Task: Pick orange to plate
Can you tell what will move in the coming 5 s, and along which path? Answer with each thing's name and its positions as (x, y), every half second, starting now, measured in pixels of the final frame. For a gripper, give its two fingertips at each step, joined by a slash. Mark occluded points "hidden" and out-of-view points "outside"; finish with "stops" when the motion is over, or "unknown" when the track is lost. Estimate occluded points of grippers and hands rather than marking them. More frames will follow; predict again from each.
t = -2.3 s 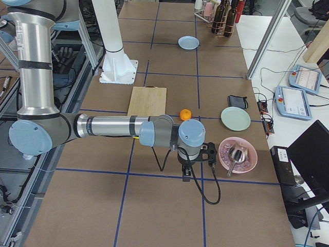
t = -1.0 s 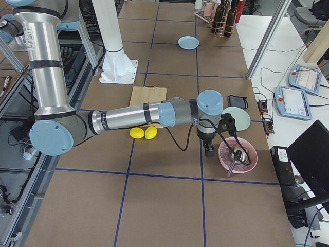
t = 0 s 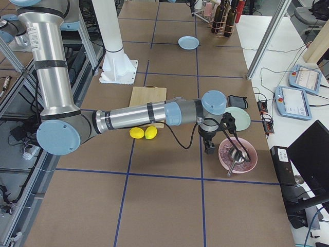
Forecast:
light blue plate: (189, 43) (189, 43) (189, 43) (189, 43) (189, 43) (189, 43) (190, 42) (195, 39) (199, 38) (194, 52) (188, 61)
robot's left gripper: (193, 11)/(192, 15) (189, 25)/(189, 29) (188, 30)/(188, 35) (188, 33)/(188, 38) (188, 35)/(188, 39) (188, 37)/(188, 39) (188, 38)/(188, 38) (191, 33)/(191, 33) (197, 31)/(197, 31) (191, 46)/(191, 46) (184, 58)/(184, 58)
robot's right gripper: (202, 134)/(207, 151) (202, 132)/(206, 149) (202, 132)/(206, 148) (203, 131)/(207, 148) (203, 131)/(207, 147) (203, 131)/(207, 147) (203, 130)/(207, 147) (203, 129)/(207, 146) (202, 126)/(205, 142) (198, 113)/(199, 128) (194, 106)/(195, 119)

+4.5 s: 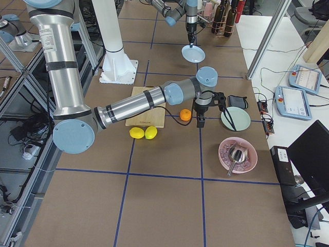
light blue plate: (193, 54) (188, 61) (182, 69) (180, 72) stops
orange fruit: (186, 115) (186, 115) (186, 115) (186, 115) (186, 115) (186, 115) (186, 115) (186, 115) (186, 109) (187, 99) (187, 90)
robot's left gripper: (191, 47)/(191, 47) (184, 59)/(184, 59) (179, 64)/(179, 64) (178, 63)/(180, 64) (186, 52)/(189, 54) (190, 42)/(191, 45) (190, 39)/(192, 43) (191, 39)/(192, 42) (191, 38)/(192, 41) (191, 33)/(192, 37) (194, 20)/(192, 25)
robot's right gripper: (197, 112)/(199, 127) (194, 105)/(195, 119) (193, 103)/(193, 116) (192, 103)/(192, 116) (188, 103)/(189, 115) (187, 103)/(188, 114) (187, 107)/(188, 117) (185, 109)/(186, 119) (185, 111)/(186, 120) (186, 104)/(187, 112) (188, 88)/(188, 96)

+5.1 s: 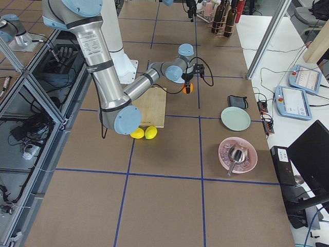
orange fruit: (188, 88) (185, 83) (183, 79) (181, 74) stops
robot's left gripper: (195, 16)/(192, 21) (194, 8)/(191, 14) (192, 3)/(189, 9) (192, 0)/(190, 7) outside/(190, 6) outside/(189, 5) outside/(185, 3) outside stops
robot's right gripper: (187, 84)/(188, 93) (184, 73)/(184, 81) (182, 69)/(183, 76) (181, 71)/(182, 77) (181, 69)/(182, 77) (185, 65)/(186, 74) (190, 79)/(193, 88) (195, 100)/(200, 111) (196, 124)/(201, 138) (193, 151)/(198, 168) (190, 160)/(193, 179)

